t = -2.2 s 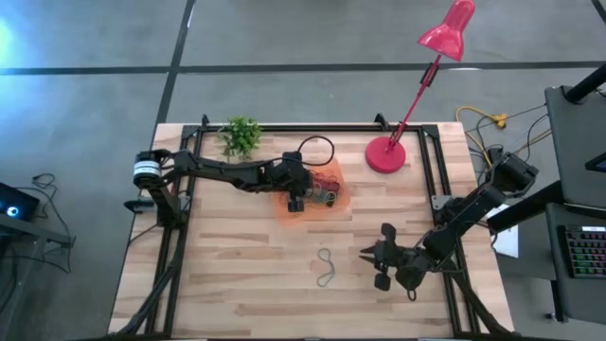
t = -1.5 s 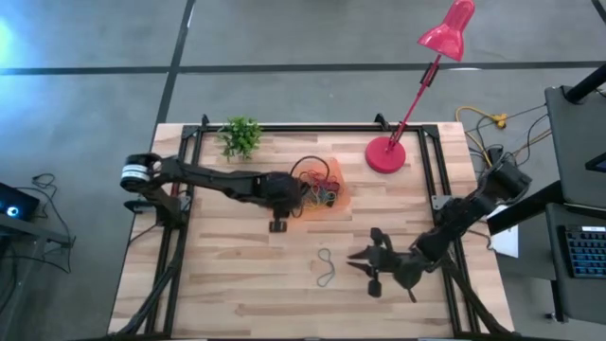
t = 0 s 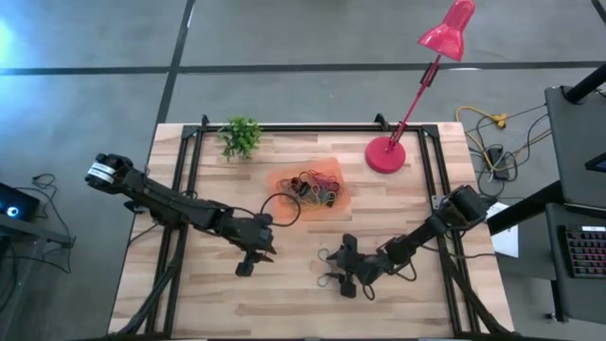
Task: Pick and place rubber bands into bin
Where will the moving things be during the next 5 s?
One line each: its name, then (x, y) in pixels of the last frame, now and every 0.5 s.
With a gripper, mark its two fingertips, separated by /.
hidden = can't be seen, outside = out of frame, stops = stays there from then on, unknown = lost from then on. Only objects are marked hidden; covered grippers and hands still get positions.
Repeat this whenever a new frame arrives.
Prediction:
teal rubber band: (326, 268) (326, 267) (326, 266) (331, 260) (327, 236) (323, 211) (319, 192) stops
robot's left gripper: (276, 255)/(274, 261) (277, 255)/(275, 261) (278, 255)/(275, 261) (278, 255)/(276, 261) (278, 255)/(276, 261) (279, 255)/(276, 261) (279, 255)/(277, 261) (289, 256)/(287, 263) (304, 199)/(303, 205) (271, 183)/(271, 190) (243, 183)/(244, 190)
robot's right gripper: (326, 273)/(327, 259) (328, 269)/(328, 262) (328, 265)/(328, 265) (324, 256)/(324, 256) (316, 209)/(316, 209) (318, 179)/(318, 179) (315, 184)/(316, 181) (314, 196)/(316, 188) (333, 205)/(333, 198) (361, 200)/(362, 196) (376, 200)/(377, 197)

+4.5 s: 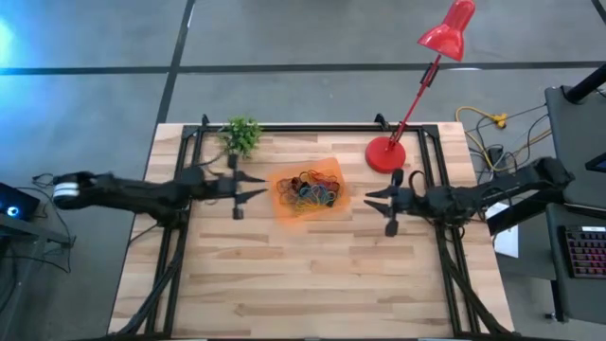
robot's left gripper: (271, 183)/(271, 190) (243, 183)/(244, 190) (239, 185)/(240, 191) (240, 186)/(240, 193) (242, 190)/(242, 196) (241, 198)/(241, 204) (241, 193)/(241, 199) (243, 194)/(243, 200) stops
robot's right gripper: (361, 200)/(362, 196) (376, 200)/(377, 197) (382, 201)/(382, 197) (380, 208)/(380, 205) (378, 204)/(378, 201) (379, 203)/(379, 200) (379, 192)/(380, 190) (378, 198)/(379, 195) stops

